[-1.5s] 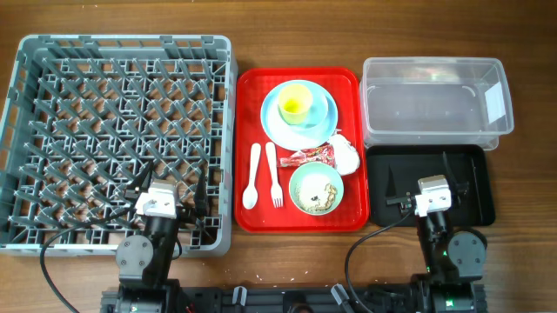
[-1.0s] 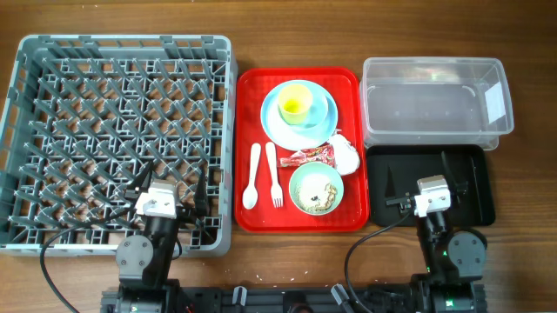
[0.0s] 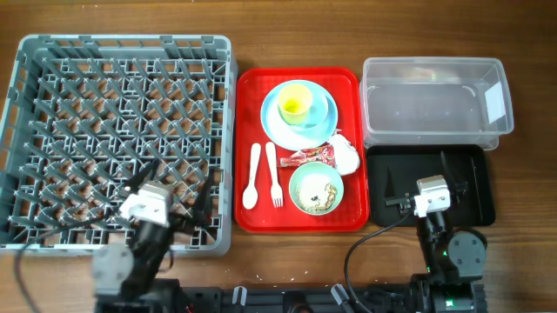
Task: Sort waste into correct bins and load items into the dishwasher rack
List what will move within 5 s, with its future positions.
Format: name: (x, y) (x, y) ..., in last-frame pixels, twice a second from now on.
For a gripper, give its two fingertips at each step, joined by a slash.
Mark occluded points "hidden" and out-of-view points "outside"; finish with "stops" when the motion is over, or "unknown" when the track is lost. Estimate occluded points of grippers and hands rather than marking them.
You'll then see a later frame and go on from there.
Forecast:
white plastic fork: (274, 175) (274, 175) (274, 175) (274, 175) (274, 175) (274, 175) (275, 175) (270, 170) (232, 155) (214, 150) (213, 154)
robot's left gripper: (159, 160)/(208, 173) (192, 128)/(222, 128) (232, 157)/(254, 156) (253, 168)/(275, 171) (253, 169)/(270, 168) (268, 171)/(275, 170) (271, 175)/(280, 174) (274, 173)/(274, 173) (222, 126)/(223, 126) (211, 143)/(213, 143) (201, 150)/(212, 150)

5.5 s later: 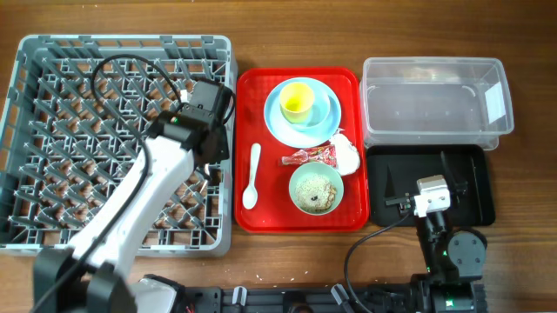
white plastic spoon: (252, 177) (252, 177) (252, 177) (258, 177) (259, 172) (254, 163) hidden (182, 136) (185, 144) stops
robot's left gripper: (199, 149)/(211, 147) (251, 170)/(266, 171) (250, 174)/(265, 175) (254, 175)/(262, 176) (267, 175)/(268, 175) (250, 154)/(251, 154) (174, 113)/(175, 113) (174, 131)/(174, 131) (179, 143)/(183, 143) (168, 136)/(203, 135) (88, 124)/(124, 92)

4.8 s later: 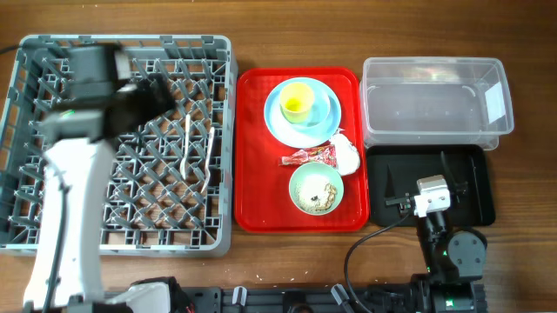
mint green bowl: (316, 188) (316, 188) (316, 188) (316, 188) (316, 188) (316, 188) (316, 188) (318, 190) (380, 175) (411, 170) (419, 172)
rice and food scraps: (316, 192) (316, 192) (316, 192) (316, 192) (316, 192) (316, 192) hidden hidden (406, 173) (412, 178) (423, 186)
robot's left gripper: (123, 113)/(165, 91) (76, 129)/(110, 94) stops
robot's right gripper: (389, 165)/(438, 154) (389, 165)/(438, 154) (389, 165)/(439, 153) (373, 174)/(420, 152) (387, 155)/(433, 148) (305, 188)/(326, 187) (287, 198)/(306, 194) (304, 199)/(304, 199) (349, 174)/(349, 174) (403, 147)/(403, 147) (404, 148)/(404, 148)

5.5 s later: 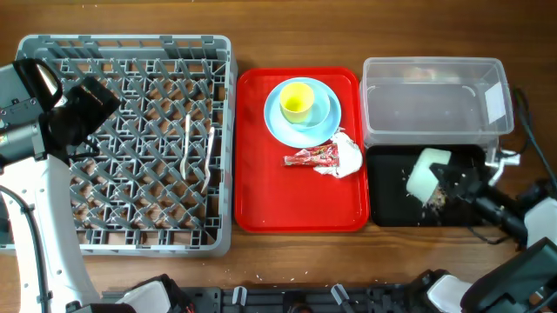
mint green bowl: (427, 175) (432, 170) (427, 167) (420, 166) (400, 169) (361, 180) (322, 190) (291, 197) (273, 200) stops
robot's right gripper: (432, 166)/(432, 166) (441, 163)/(441, 163) (437, 158)/(437, 158) (435, 153)/(434, 153) (429, 154)/(429, 154) (405, 151)/(405, 151) (320, 189)/(320, 189) (264, 205)/(264, 205) (254, 210)/(284, 185) (310, 160)/(322, 145) (306, 166)/(318, 149)

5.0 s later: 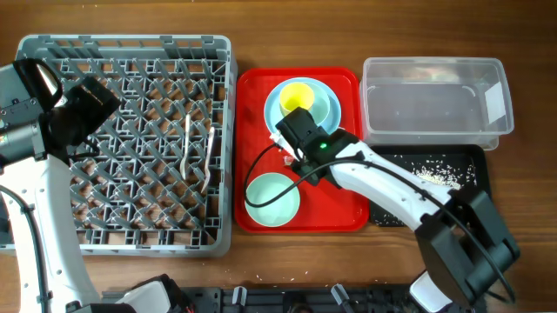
red candy wrapper: (312, 156) (312, 156) (312, 156) (311, 161) hidden hidden (410, 110) stops
crumpled white napkin: hidden hidden hidden (341, 160) (340, 161) (339, 162) hidden (338, 165) (351, 154) (373, 136) (395, 118)
robot's right gripper: (306, 166)/(318, 149) (297, 171)/(311, 150) (305, 167)/(319, 148) (313, 167)/(313, 166) (360, 116)/(360, 116) (398, 95)/(425, 95) (306, 170)/(336, 155) (321, 167)/(352, 155) (311, 170)/(312, 169) (409, 87)/(411, 87) (387, 81)/(433, 80)

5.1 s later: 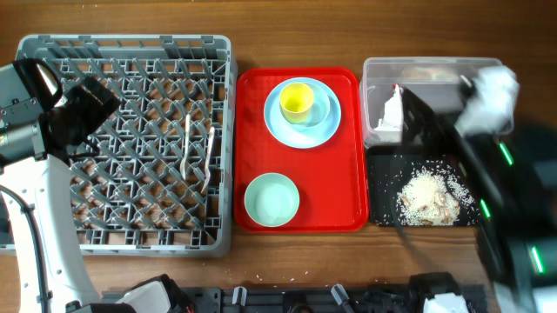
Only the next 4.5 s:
mint green bowl: (272, 200) (272, 200) (272, 200) (272, 200) (272, 200) (271, 190) (269, 139) (266, 88) (198, 61) (178, 85)
robot's left gripper: (77, 129)/(111, 95) (78, 129)/(111, 95) (78, 129)/(111, 95) (109, 125)/(136, 91) (253, 130)/(268, 129) (290, 205)/(301, 208) (288, 208)/(289, 208) (308, 100)/(308, 100) (197, 47)/(197, 47) (151, 75)/(148, 59)
robot's right gripper: (405, 94)/(457, 89) (500, 222)/(555, 236) (476, 235)/(529, 254) stops

